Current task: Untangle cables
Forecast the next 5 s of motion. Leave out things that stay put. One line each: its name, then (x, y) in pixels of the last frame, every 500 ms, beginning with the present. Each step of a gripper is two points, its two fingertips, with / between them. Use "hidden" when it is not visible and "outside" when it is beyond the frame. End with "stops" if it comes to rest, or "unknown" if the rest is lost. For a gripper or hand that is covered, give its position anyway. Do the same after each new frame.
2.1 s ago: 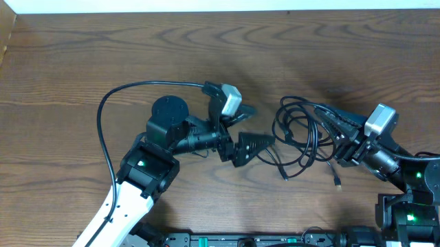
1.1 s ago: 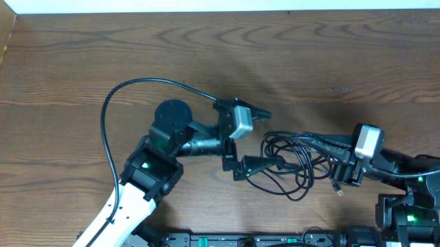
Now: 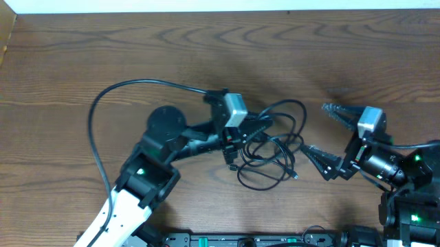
thin black cable: (269, 148) (265, 145) (267, 156) (265, 152) (273, 151) (280, 158) (280, 164) (277, 165) (272, 162) (266, 153) (261, 148)
black cable: (274, 137) (272, 136) (273, 146) (271, 145) (280, 148) (285, 157) (284, 162) (282, 163) (277, 157) (269, 145) (265, 137)
long black cable: (268, 159) (266, 153) (269, 163) (267, 161) (271, 161) (277, 169) (276, 177) (271, 181) (267, 182) (264, 179) (263, 176)
robot's left gripper: (272, 121)/(273, 123) (266, 127)/(266, 129) (268, 136)/(268, 138) (268, 135)/(268, 137) (270, 136)/(271, 138) (276, 137)/(277, 145) (280, 141)/(281, 151) (282, 144)/(282, 145) (279, 132)/(280, 134) (266, 111)/(267, 113) (264, 102)/(264, 104)
robot's right gripper: (301, 146)/(322, 110) (298, 155)/(314, 122) (296, 149)/(306, 124) (289, 146)/(289, 146) (295, 134)/(295, 134) (295, 135)/(295, 135) (296, 140)/(296, 140) (296, 141)/(296, 141) (293, 167)/(297, 116) (295, 155)/(297, 120) (278, 171)/(286, 147)

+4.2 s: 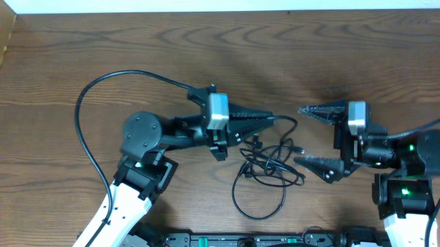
thin black cable: (269, 156) (264, 151) (261, 148) (261, 144) (265, 137) (285, 127) (284, 127) (272, 134) (267, 148) (251, 144) (234, 130)
black cable: (272, 150) (268, 142) (263, 136) (261, 133) (267, 131) (293, 128) (295, 129) (287, 136) (285, 144) (288, 140) (300, 133)
long black cable: (265, 180) (264, 178) (262, 176) (262, 174) (266, 166) (276, 155) (277, 151) (272, 154) (270, 159) (267, 161) (273, 161)
robot's left gripper: (271, 120)/(271, 122) (265, 108)/(266, 110) (263, 99)/(263, 101) (239, 80)/(239, 81) (204, 92)/(205, 93) (185, 120)/(212, 117) (220, 122)/(237, 146) (237, 112)/(248, 151) (245, 126)/(245, 128) (230, 127)/(231, 129) (190, 121)/(191, 123)
robot's right gripper: (296, 157)/(300, 113) (292, 160)/(294, 128) (272, 174)/(279, 156) (277, 158)/(277, 158) (293, 135)/(293, 135) (300, 115)/(300, 115) (298, 114)/(298, 114) (288, 126)/(288, 126) (286, 132)/(286, 132) (310, 116)/(310, 116) (328, 112)/(328, 112)

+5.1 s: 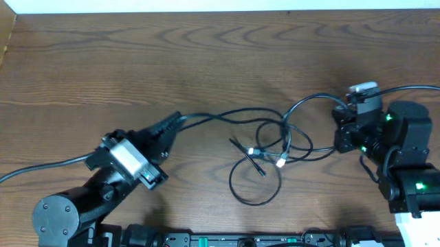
thin black cable: (230, 127) (175, 89) (132, 107) (78, 117) (32, 121) (44, 131) (51, 134) (48, 145) (47, 150) stops
black cable: (302, 132) (349, 125) (340, 131) (338, 132) (338, 132) (338, 132) (338, 132) (338, 132) (330, 128) (306, 122) (299, 128)
long black cable: (275, 161) (294, 154) (297, 153) (297, 152) (297, 152) (297, 152) (297, 152) (297, 152) (296, 151) (289, 143) (286, 148)
robot's left gripper: (182, 115)/(184, 116) (120, 84)/(122, 84) (68, 76)/(71, 76) (27, 98)/(28, 98) outside (22, 122)/(31, 110) (40, 129)/(54, 104) (33, 161)/(51, 129) (36, 140)/(61, 109) (132, 98)/(161, 99) (202, 93)/(222, 118)
robot's right gripper: (336, 111)/(336, 111) (379, 116)/(379, 116) (378, 116)/(378, 116) (376, 116)/(376, 116) (375, 116)/(375, 116) (374, 115)/(374, 115) (374, 115)/(374, 115) (374, 115)/(374, 115) (356, 110)/(356, 110) (322, 112)/(322, 112) (319, 118)/(319, 118)

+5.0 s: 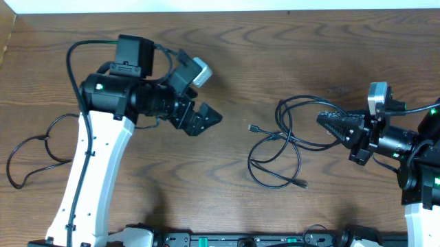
black cable: (299, 128) (293, 134) (288, 139) (282, 143) (278, 145) (274, 139) (270, 128) (269, 117) (277, 112) (285, 113) (277, 98)
long black cable: (286, 148) (283, 152) (281, 156) (279, 158) (278, 159) (276, 158) (272, 156) (269, 153) (270, 153) (272, 156) (268, 154)
robot's left gripper: (202, 93)/(222, 118) (243, 98)/(253, 131) (251, 101)/(259, 132) (257, 108)/(261, 127) (271, 122)/(272, 140) (276, 130)/(277, 131) (263, 104)/(263, 105) (271, 87)/(271, 89) (286, 87)/(287, 89) (289, 81)/(290, 83) (280, 46)/(282, 48)
robot's right gripper: (319, 118)/(319, 118) (312, 129)/(312, 129) (309, 132)/(309, 132) (298, 141)/(298, 141) (295, 143)/(295, 143) (295, 155)/(295, 121) (291, 137)/(308, 106) (290, 146)/(308, 118) (287, 142)/(303, 116) (284, 148)/(295, 118) (278, 155)/(284, 125)

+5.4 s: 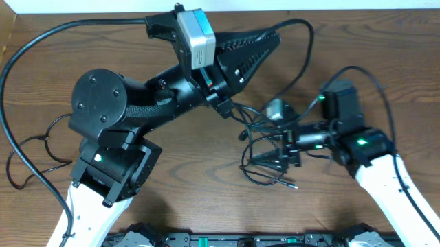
black cable: (269, 86) (247, 67) (224, 49) (157, 52) (65, 64) (60, 60) (96, 71) (116, 92) (123, 99) stops
long black cable: (265, 152) (273, 144) (281, 136) (292, 134) (297, 134) (297, 134) (297, 134) (297, 134) (294, 115) (279, 68) (260, 67)
robot's left gripper: (277, 37)/(278, 39) (264, 18)/(266, 19) outside outside (25, 18)/(27, 17) outside (58, 29)/(59, 29) (61, 47)/(80, 26) (90, 75)/(109, 55) (95, 80)/(125, 67) (118, 103)/(148, 92)
robot's right gripper: (250, 159)/(249, 131) (234, 143)/(234, 143) (292, 117)/(292, 117) (320, 112)/(320, 112) (327, 111)/(327, 111) (327, 111)/(327, 111) (327, 111)/(327, 111) (327, 111)/(327, 111) (323, 89)/(323, 89) (294, 14)/(294, 14) outside

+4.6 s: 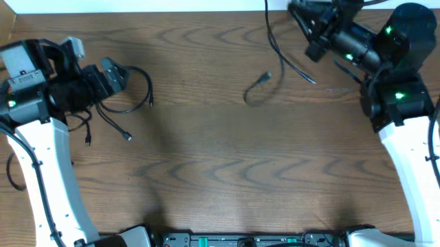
long black cable: (275, 58) (256, 70) (237, 81) (217, 93) (219, 91) stops
robot's left gripper: (101, 87)/(132, 74) (122, 106)/(152, 95) (133, 108)/(164, 99) (133, 109)/(164, 100) (133, 108)/(164, 100) (133, 108)/(164, 100) (133, 109)/(164, 100) (133, 109)/(164, 100) (133, 108)/(164, 100) (133, 108)/(164, 100) (135, 96)/(169, 93)
robot's right gripper: (287, 2)/(287, 2) outside outside (185, 46)/(200, 33) (191, 80)/(212, 70) (219, 107)/(246, 99) (277, 99)/(318, 84) (293, 98)/(337, 85) stops

